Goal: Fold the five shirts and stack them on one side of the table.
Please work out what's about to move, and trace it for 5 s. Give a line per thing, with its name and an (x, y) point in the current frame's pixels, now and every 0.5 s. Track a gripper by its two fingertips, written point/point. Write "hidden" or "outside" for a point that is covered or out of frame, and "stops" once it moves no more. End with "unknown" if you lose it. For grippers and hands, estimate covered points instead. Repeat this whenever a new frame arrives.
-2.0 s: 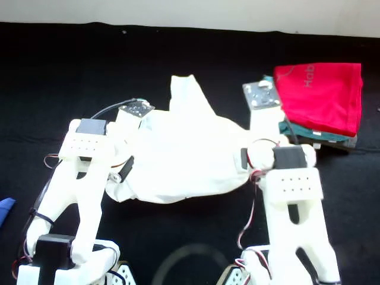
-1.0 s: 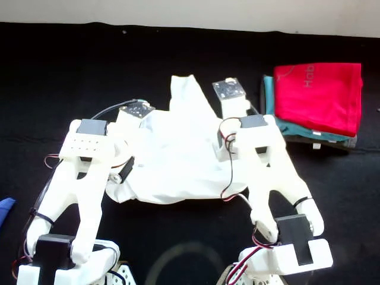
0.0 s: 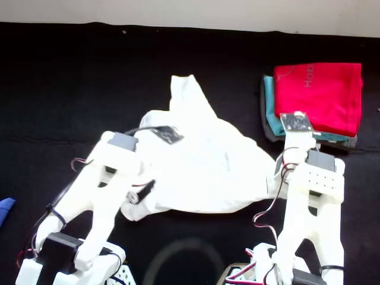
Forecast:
white printed T-shirt: (194, 163) (195, 163) (195, 164) (196, 165) (198, 166) (198, 167) (198, 168) (199, 169) (199, 169) (191, 160) (186, 149)
left gripper: (136, 198)/(141, 202) (138, 200)/(143, 203) (139, 201)/(144, 204) (139, 201)/(144, 204) (139, 201)/(144, 204) (139, 201)/(144, 204) (139, 201)/(144, 204) (139, 201)/(144, 204) (139, 201)/(144, 204) (121, 179)/(126, 182) (116, 158)/(122, 162)
right gripper: (276, 181)/(283, 183) (281, 181)/(288, 183) (275, 188)/(285, 190) (266, 196)/(281, 199) (277, 191)/(291, 195) (269, 203)/(285, 207) (264, 209)/(281, 212) (261, 214)/(275, 217) (260, 217)/(268, 219) (281, 186)/(287, 187) (285, 146)/(291, 147)

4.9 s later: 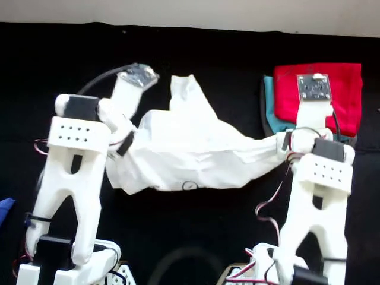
white printed T-shirt: (185, 148) (187, 153) (189, 158) (189, 162) (188, 163) (189, 161) (193, 154) (196, 149) stops
left gripper: (115, 154)/(120, 157) (119, 170)/(132, 179) (124, 187)/(144, 200) (146, 215)/(161, 233) (150, 230)/(162, 248) (154, 223)/(163, 237) (160, 202)/(167, 209) (150, 174)/(166, 180) (135, 168)/(160, 173) (130, 176)/(151, 180) (129, 180)/(147, 184)
right gripper: (284, 145)/(291, 147) (287, 148)/(293, 149) (289, 150)/(296, 152) (289, 150)/(296, 152) (290, 149)/(296, 150) (291, 145)/(298, 146) (292, 141)/(298, 143) (286, 126)/(293, 127) (282, 117)/(289, 118) stops

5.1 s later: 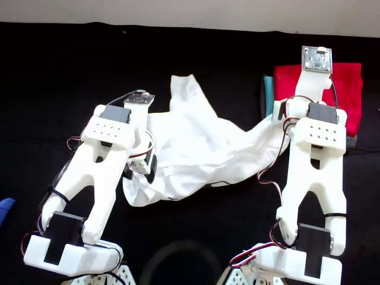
white printed T-shirt: (196, 148) (196, 149) (196, 142) (177, 97) (178, 85) (181, 113) (193, 128) (193, 133) (186, 131) (180, 130) (181, 137)
left gripper: (128, 178)/(151, 183) (136, 183)/(151, 186) (132, 151)/(138, 153) (80, 84)/(87, 84) (43, 64)/(52, 62) (47, 85)/(57, 84) (29, 111)/(38, 114) (38, 107)/(46, 111) (65, 84)/(72, 86) (88, 66)/(94, 67) (92, 76)/(99, 77)
right gripper: (282, 117)/(289, 118) (282, 117)/(289, 118) (280, 108)/(287, 109) (283, 50)/(291, 51) (313, 3)/(327, 4) (325, 25)/(341, 27) (339, 49)/(357, 51) (325, 56)/(342, 58) (294, 53)/(305, 54) (265, 56)/(273, 56) (252, 77)/(262, 76)

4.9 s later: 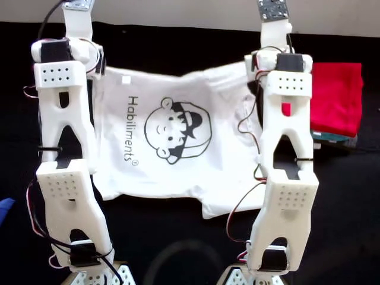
left gripper: (93, 72)/(100, 73) (85, 92)/(98, 94) (77, 112)/(95, 116) (84, 144)/(103, 148) (94, 179)/(113, 182) (104, 193)/(111, 195) (94, 185)/(100, 186) (94, 192)/(100, 194) (91, 182)/(97, 184) (89, 173)/(95, 174) (88, 169)/(94, 171)
right gripper: (251, 78)/(261, 77) (255, 71)/(269, 71) (260, 64)/(278, 64) (252, 106)/(271, 105) (240, 161)/(259, 159) (235, 193)/(252, 190) (236, 198)/(249, 196) (237, 193)/(244, 192) (236, 178)/(243, 177) (234, 164)/(241, 163) (235, 164)/(242, 162)

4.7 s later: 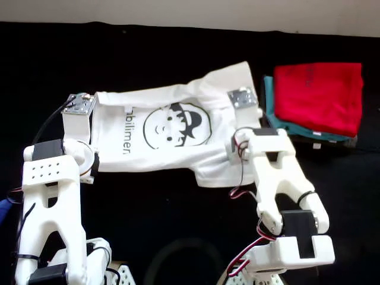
white printed T-shirt: (181, 129) (181, 130) (181, 130) (181, 131) (181, 131) (177, 107) (173, 109) (175, 133) (178, 163) (179, 175) (179, 175)
left gripper: (88, 169)/(94, 171) (88, 169)/(94, 171) (88, 169)/(94, 171) (88, 169)/(94, 171) (88, 169)/(94, 171) (74, 127)/(81, 127) (37, 102)/(45, 101) (58, 126)/(66, 126) (94, 163)/(101, 164) (108, 179)/(118, 181) (108, 181)/(123, 183)
right gripper: (234, 157)/(240, 156) (235, 168)/(244, 166) (236, 180)/(247, 177) (236, 182)/(246, 180) (237, 180)/(244, 179) (252, 95)/(261, 93) (278, 52)/(294, 55) (269, 75)/(283, 77) (252, 115)/(261, 114) (244, 131)/(252, 130) (244, 132)/(251, 131)

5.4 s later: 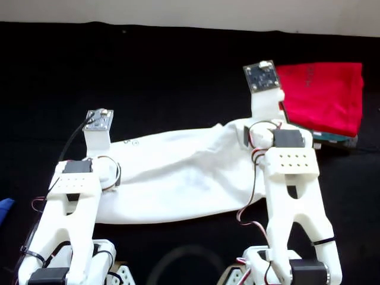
white printed T-shirt: (179, 175) (183, 164) (177, 141) (174, 143) (179, 169) (183, 185) (186, 192) (183, 163) (180, 127) (180, 130) (178, 139)
left gripper: (111, 182)/(118, 183) (93, 139)/(100, 140) (60, 112)/(68, 112) (24, 134)/(39, 133) (9, 159)/(27, 153) (3, 172)/(21, 164) (1, 179)/(15, 171) (32, 140)/(43, 135) (69, 91)/(77, 91) (79, 79)/(86, 79) (88, 86)/(95, 87)
right gripper: (244, 132)/(251, 131) (253, 94)/(262, 93) (276, 67)/(292, 71) (300, 75)/(321, 83) (319, 118)/(343, 128) (336, 151)/(361, 164) (353, 174)/(376, 189) (312, 101)/(329, 110) (260, 23)/(271, 24) (250, 42)/(258, 42) (237, 70)/(244, 69)

